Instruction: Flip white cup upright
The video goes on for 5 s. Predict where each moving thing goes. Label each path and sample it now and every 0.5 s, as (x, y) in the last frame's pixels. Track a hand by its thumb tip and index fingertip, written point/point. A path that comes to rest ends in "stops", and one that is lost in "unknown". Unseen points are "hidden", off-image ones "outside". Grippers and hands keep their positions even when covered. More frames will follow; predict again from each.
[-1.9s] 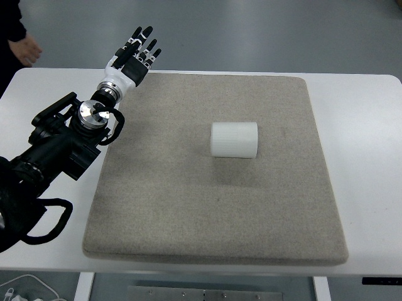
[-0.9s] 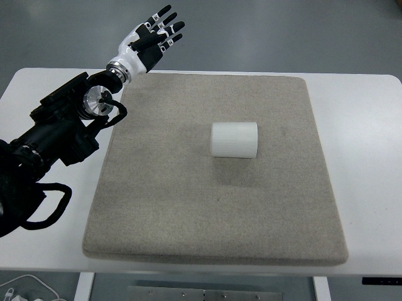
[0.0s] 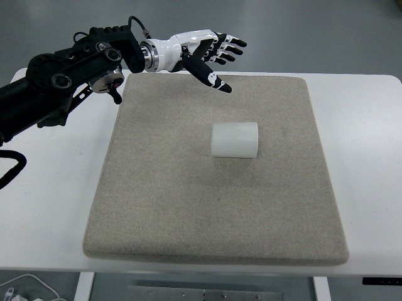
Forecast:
white cup: (234, 140) (234, 140) (234, 140) (234, 140) (233, 141) (232, 146) (231, 129) (230, 99) (229, 64) (208, 53) (188, 43)
black and white robot hand: (230, 90)/(246, 45) (227, 128)/(254, 87) (217, 138)/(246, 101) (228, 147)/(258, 111) (230, 157)/(261, 123) (230, 164)/(259, 133) (232, 149)/(257, 116) (236, 120)/(254, 83) (238, 80)/(249, 41) (217, 66)/(221, 25) (197, 52)/(193, 9)

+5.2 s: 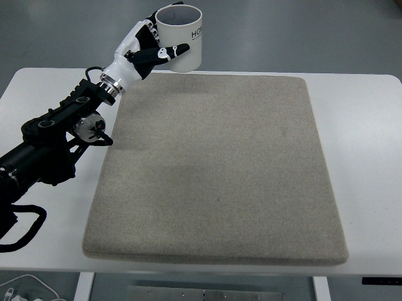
white cup: (180, 38) (188, 76) (193, 106) (193, 106) (193, 105) (193, 104) (187, 107) stops
black and white robot hand: (188, 46)/(182, 2) (196, 84)/(191, 45) (203, 115)/(197, 78) (203, 114)/(196, 78) (203, 113)/(194, 74) (203, 111)/(191, 70) (201, 106)/(188, 64) (204, 80)/(191, 36) (196, 26)/(174, 5) (177, 18)/(156, 8) (157, 21)/(138, 17)

